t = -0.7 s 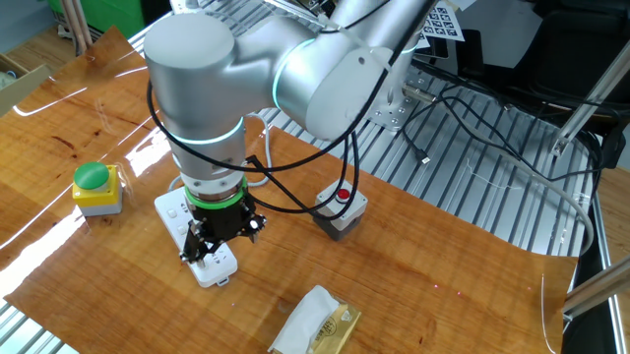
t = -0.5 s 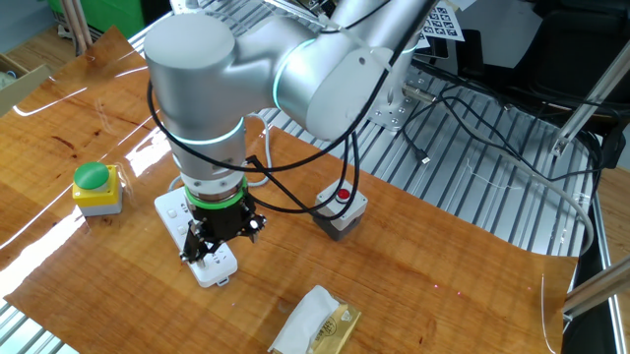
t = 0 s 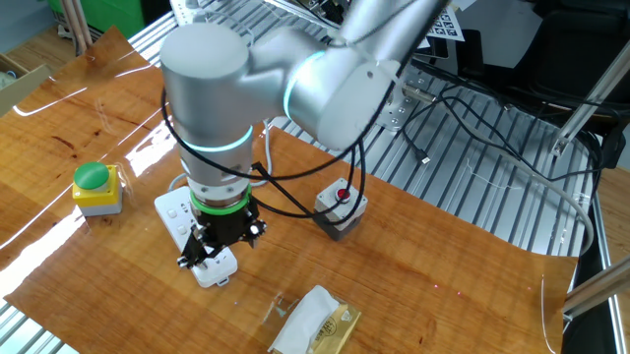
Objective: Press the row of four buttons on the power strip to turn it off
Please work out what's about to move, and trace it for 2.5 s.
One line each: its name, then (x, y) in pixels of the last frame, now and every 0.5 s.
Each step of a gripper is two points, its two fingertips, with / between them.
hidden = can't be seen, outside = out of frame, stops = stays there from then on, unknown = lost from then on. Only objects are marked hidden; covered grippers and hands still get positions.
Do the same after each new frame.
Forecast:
gripper: (203, 268)/(251, 245) (204, 262)/(251, 235) (212, 255)/(249, 218) (224, 246)/(233, 216) (226, 225)/(225, 220) (225, 211)/(225, 211)

